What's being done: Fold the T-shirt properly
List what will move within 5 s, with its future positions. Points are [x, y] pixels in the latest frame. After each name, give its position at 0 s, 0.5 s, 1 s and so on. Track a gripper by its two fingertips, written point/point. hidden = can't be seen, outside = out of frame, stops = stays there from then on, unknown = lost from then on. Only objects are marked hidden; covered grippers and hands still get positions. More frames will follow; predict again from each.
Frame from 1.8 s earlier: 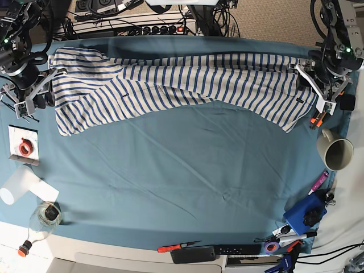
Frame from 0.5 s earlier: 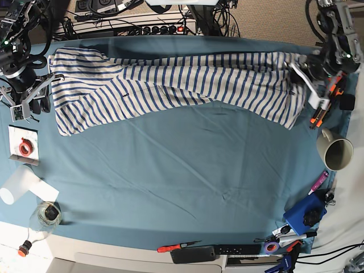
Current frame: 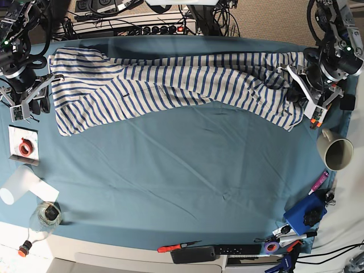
blue and white striped T-shirt: [172, 85] [172, 85] [171, 85] [170, 85] [169, 86] [166, 88] [154, 89] [138, 89] [132, 89] [131, 89] [129, 87]
robot's left gripper: [290, 102]/[288, 101] [297, 88]/[294, 87] [307, 88]/[290, 86] [285, 77]/[276, 77] [280, 82]/[278, 81] [274, 98]/[272, 98] [225, 93]/[224, 92] [162, 81]/[160, 79] [155, 81]/[153, 79] [153, 82]/[151, 80] [143, 80]/[133, 67]
robot's right gripper: [50, 105]/[41, 106] [50, 105]/[41, 106] [50, 105]/[41, 106] [49, 108]/[41, 110] [49, 110]/[41, 112] [49, 111]/[41, 113] [48, 116]/[40, 118] [36, 113]/[28, 113] stops

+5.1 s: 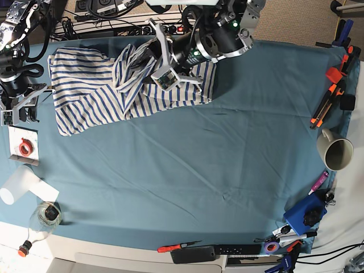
blue and white striped T-shirt: [128, 86] [128, 85] [128, 84] [128, 84] [128, 84] [128, 84] [128, 84] [128, 84] [129, 84] [131, 83] [136, 86]
robot's left gripper: [141, 82]/[131, 69] [168, 82]/[168, 81] [171, 76]/[171, 76] [171, 76]/[171, 76] [171, 79]/[171, 79] [170, 80]/[170, 80] [170, 80]/[170, 80] [170, 80]/[170, 80] [167, 81]/[166, 81] stops
robot's right gripper: [36, 113]/[28, 113] [36, 113]/[28, 113] [34, 108]/[26, 109] [59, 91]/[53, 90] [53, 89]/[46, 89] [50, 94]/[37, 94] [59, 83]/[49, 82] [63, 86]/[56, 84] [69, 86]/[62, 85] [75, 83]/[74, 82] [72, 109]/[72, 109]

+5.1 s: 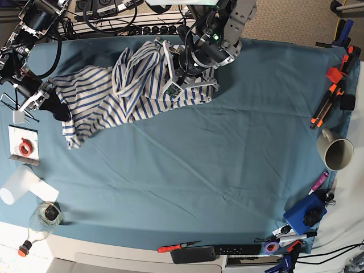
blue and white striped T-shirt: [136, 86] [145, 90] [152, 89] [162, 87] [169, 82] stops
robot's left gripper: [167, 81]/[166, 80] [167, 83]/[167, 82] [190, 86]/[190, 85] [189, 76]/[189, 75] [198, 79]/[197, 79] [221, 90]/[221, 90] [244, 98]/[243, 98] [246, 101]/[246, 101] [243, 102]/[242, 102] [184, 110]/[184, 110] [152, 82]/[152, 82]
robot's right gripper: [71, 114]/[71, 114] [90, 121]/[89, 122] [121, 110]/[120, 111] [147, 96]/[146, 97] [176, 71]/[176, 73] [173, 77]/[173, 79] [184, 74]/[184, 78] [190, 70]/[190, 74] [166, 136]/[164, 140] [105, 151]/[102, 153] [103, 144]/[100, 145]

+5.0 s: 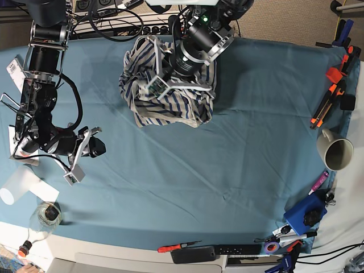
robot's left gripper: [152, 82]/[152, 82] [160, 64]/[160, 63] [183, 56]/[183, 55] [156, 74]/[155, 74] [144, 64]/[143, 64] [177, 80]/[177, 79] [202, 78]/[201, 78] [219, 90]/[218, 90] [239, 111]/[238, 111] [266, 110]/[266, 110] [280, 111]/[280, 111]

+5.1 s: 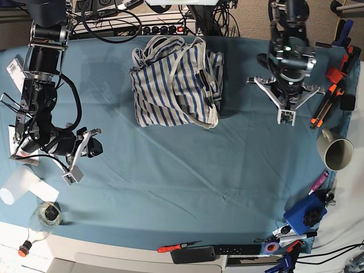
robot's left gripper: [280, 110]/[279, 110] [289, 105]/[288, 105] [290, 93]/[289, 93] [289, 80]/[288, 80] [288, 75]/[288, 75] [290, 75]/[289, 75] [291, 75]/[290, 75] [291, 67]/[290, 67] [298, 49]/[298, 49] [298, 23]/[298, 23] [293, 6]/[293, 6]
robot's right gripper: [100, 144]/[97, 145] [62, 160]/[59, 160] [66, 145]/[63, 146] [85, 111]/[82, 112] [130, 97]/[128, 99] [164, 51]/[162, 53] [167, 54]/[165, 58] [139, 68]/[136, 71] [95, 65]/[91, 67] [92, 34]/[88, 37] [89, 5]/[86, 7]

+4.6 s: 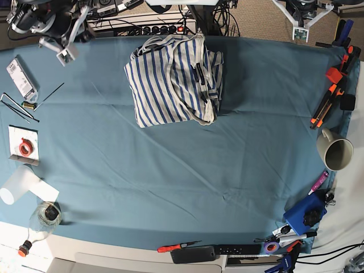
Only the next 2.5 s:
robot's left gripper: [298, 19]/[298, 19] [292, 2]/[292, 2] outside outside outside outside
robot's right gripper: [92, 28]/[89, 30] outside/[85, 0] outside outside [120, 8]/[117, 9] [109, 20]/[106, 21]

